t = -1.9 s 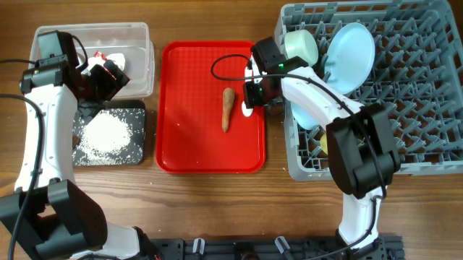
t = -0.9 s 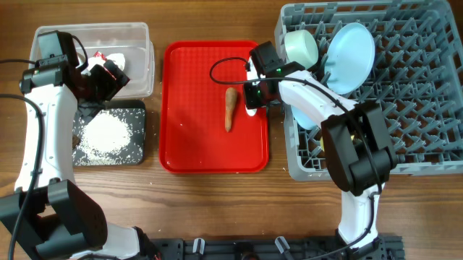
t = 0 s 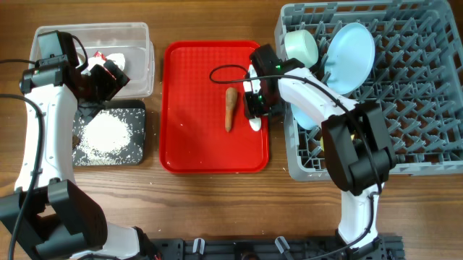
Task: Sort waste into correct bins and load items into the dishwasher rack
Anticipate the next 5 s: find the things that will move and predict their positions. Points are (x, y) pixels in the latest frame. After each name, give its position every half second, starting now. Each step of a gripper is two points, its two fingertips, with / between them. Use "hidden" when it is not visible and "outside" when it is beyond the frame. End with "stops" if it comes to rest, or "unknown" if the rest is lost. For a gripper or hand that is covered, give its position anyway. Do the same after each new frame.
white plastic spoon: (252, 100) (255, 102) (259, 74) (276, 32) hidden (376, 129) stops
carrot: (230, 108) (232, 109) (232, 109) (232, 109) (232, 109) (232, 109) (232, 109) (232, 109) (216, 98) (104, 112) (93, 138)
light blue plate: (349, 58) (349, 58) (349, 58) (349, 58) (349, 58) (347, 48) stops
robot's left gripper: (101, 107)/(126, 81) (101, 107)/(126, 81) (101, 107)/(126, 81) (101, 107)/(126, 81) (101, 107)/(126, 81) (101, 107)/(126, 81) (134, 74)/(159, 54) (218, 110)/(238, 112) (221, 109)/(222, 109) (82, 99)/(83, 97) (98, 143)/(98, 142)
robot's right gripper: (247, 116)/(261, 114) (254, 121)/(261, 121) (258, 117)/(259, 117) (359, 36)/(360, 36) (364, 100)/(365, 102) (364, 71)/(379, 106) (402, 52)/(434, 85) (385, 60)/(418, 90) stops

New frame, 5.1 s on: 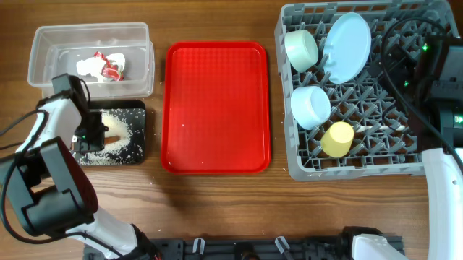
robot's left gripper: (99, 145)/(99, 143) (87, 149)/(93, 122) (52, 124)/(61, 84) (31, 117)/(37, 69) (31, 116)/(37, 69) (31, 117)/(37, 69) (31, 116)/(37, 69) (32, 118)/(38, 71) (66, 72)/(103, 53) (119, 132)/(153, 129) (120, 139)/(154, 136)
robot's right gripper: (383, 58)/(416, 88) (383, 59)/(415, 88) (383, 58)/(416, 87) (395, 55)/(424, 89) (383, 56)/(421, 74) (341, 125)/(376, 128) (337, 130)/(372, 132) stops

